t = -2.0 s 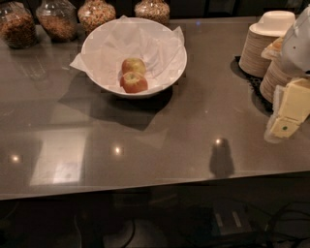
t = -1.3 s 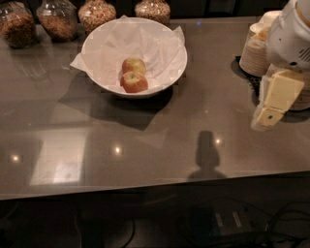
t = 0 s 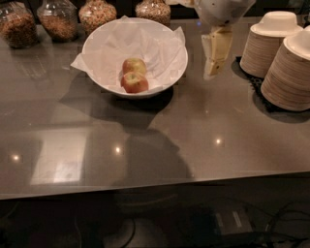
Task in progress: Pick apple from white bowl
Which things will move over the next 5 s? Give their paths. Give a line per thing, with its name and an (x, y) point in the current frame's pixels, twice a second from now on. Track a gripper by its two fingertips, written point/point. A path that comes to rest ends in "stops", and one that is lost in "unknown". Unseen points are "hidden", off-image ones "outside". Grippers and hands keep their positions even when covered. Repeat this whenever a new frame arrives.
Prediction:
robot gripper: (166, 2)/(208, 78) (141, 0)/(195, 68) (130, 0)/(187, 65) (124, 4)/(184, 66) (121, 17)/(174, 66) (120, 34)/(162, 66) (119, 50)/(149, 66) (116, 55)/(154, 76) (119, 61)/(156, 81) (116, 64)/(155, 84) (114, 67)/(153, 86)

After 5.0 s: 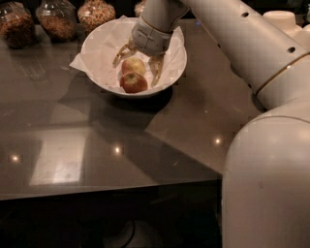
red apple: (134, 83) (134, 83) (134, 83) (133, 83) (131, 83) (129, 83) (128, 83) (130, 82) (132, 81) (132, 75) (136, 69)
robot gripper: (114, 67)/(153, 86) (113, 70)/(153, 87) (110, 72)/(153, 87) (109, 75)/(152, 87) (110, 78)/(148, 88) (111, 82)/(145, 88) (111, 84)/(145, 89) (113, 83)/(146, 88) (115, 80)/(148, 87) (115, 72)/(148, 79) (120, 66)/(153, 73)

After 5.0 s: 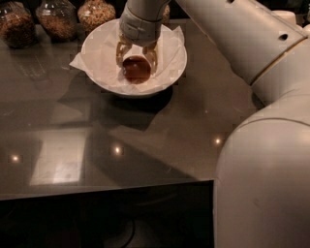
red apple: (136, 69) (132, 68) (118, 78) (131, 81) (130, 81) (133, 81) stops
robot gripper: (120, 66)/(153, 73) (124, 58)/(151, 64) (133, 50)/(141, 54) (130, 43)/(135, 44) (129, 35)/(134, 37) (120, 31)/(147, 46) (107, 22)/(163, 58) (111, 36)/(161, 65) (113, 47)/(159, 74) (112, 56)/(157, 80) (109, 64)/(155, 85)

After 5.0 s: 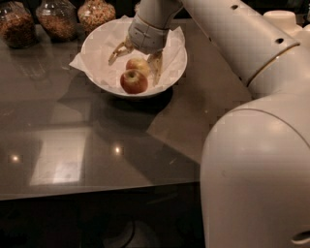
red apple: (134, 81) (134, 81) (134, 81) (134, 81) (134, 81) (134, 81) (134, 81) (133, 82) (132, 82) (134, 73) (137, 60)
robot gripper: (109, 64)/(155, 85) (109, 67)/(154, 87) (109, 68)/(155, 87) (111, 70)/(156, 87) (112, 73)/(156, 87) (110, 77)/(152, 88) (108, 80)/(150, 89) (112, 82)/(149, 89) (115, 83)/(148, 89) (117, 73)/(151, 80) (119, 59)/(154, 67)

